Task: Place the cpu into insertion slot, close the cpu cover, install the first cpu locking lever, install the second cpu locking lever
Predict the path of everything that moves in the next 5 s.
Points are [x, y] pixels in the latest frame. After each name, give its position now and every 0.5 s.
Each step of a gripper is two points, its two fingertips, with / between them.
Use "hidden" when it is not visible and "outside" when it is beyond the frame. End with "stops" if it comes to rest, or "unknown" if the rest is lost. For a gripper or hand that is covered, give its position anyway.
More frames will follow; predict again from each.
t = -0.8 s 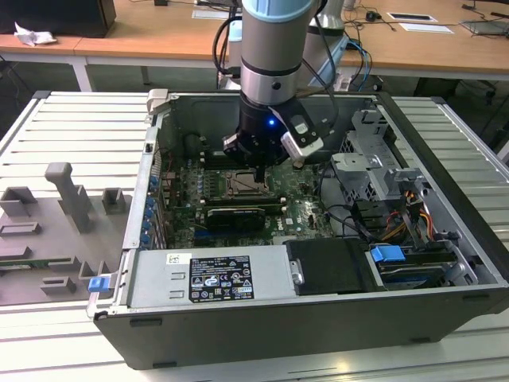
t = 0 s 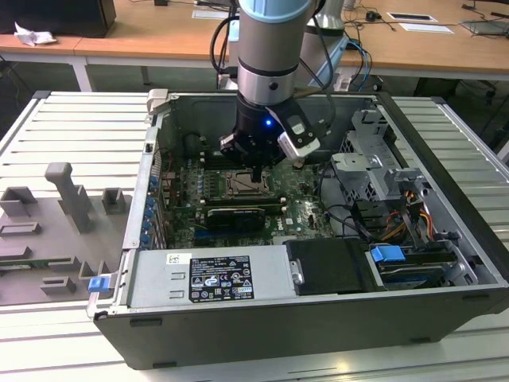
gripper: [256, 182]/[256, 182] [255, 182]/[255, 182] [255, 182]/[255, 182] [255, 182]/[255, 182] [255, 182]/[255, 183] [255, 183]/[254, 183] [253, 186]/[253, 186] [252, 187]/[251, 187] [251, 188]/[251, 188] [243, 188]/[243, 188] [239, 194]/[238, 194]

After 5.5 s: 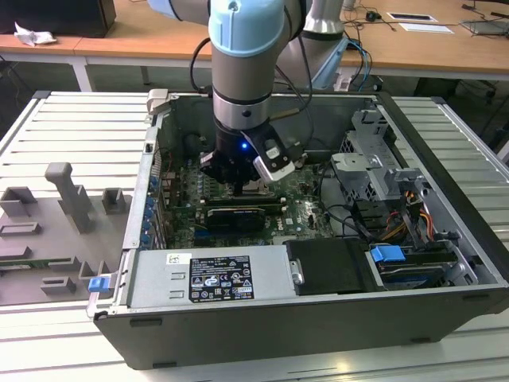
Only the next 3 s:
gripper: [238, 196]/[238, 196] [234, 195]/[233, 195] [232, 197]/[232, 197] [231, 199]/[230, 199] [229, 202]/[229, 202] stops

